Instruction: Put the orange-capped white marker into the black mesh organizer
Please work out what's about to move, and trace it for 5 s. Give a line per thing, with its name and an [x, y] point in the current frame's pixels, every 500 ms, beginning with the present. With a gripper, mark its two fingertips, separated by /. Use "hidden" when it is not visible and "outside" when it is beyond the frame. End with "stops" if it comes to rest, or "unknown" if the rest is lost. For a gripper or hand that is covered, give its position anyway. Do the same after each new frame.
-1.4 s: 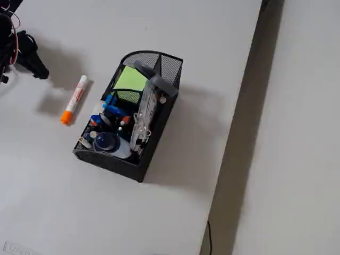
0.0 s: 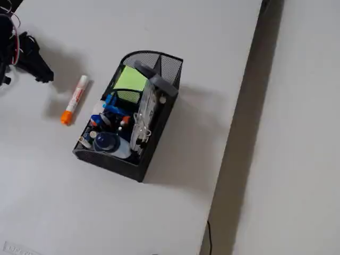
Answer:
orange-capped white marker: [74, 100] [74, 100] [74, 100] [70, 96] [76, 90] [87, 82] [102, 84] [118, 91] [127, 96] [130, 98] [130, 98]
black robot gripper: [46, 82]/[52, 79] [55, 92]/[65, 94] [64, 103]/[79, 109] [64, 100]/[76, 103] [72, 96]/[83, 93] [85, 90]/[97, 80] [96, 93]/[111, 73] [107, 101]/[127, 70] [67, 80]/[79, 62] [44, 75]/[49, 68] [40, 84]/[44, 81]

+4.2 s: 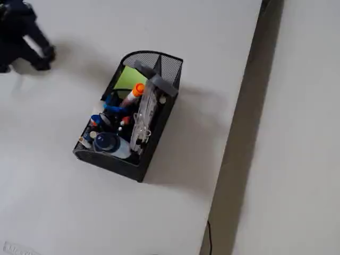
black robot gripper: [47, 69]/[53, 58] [42, 80]/[47, 75] [40, 84]/[44, 81] stops

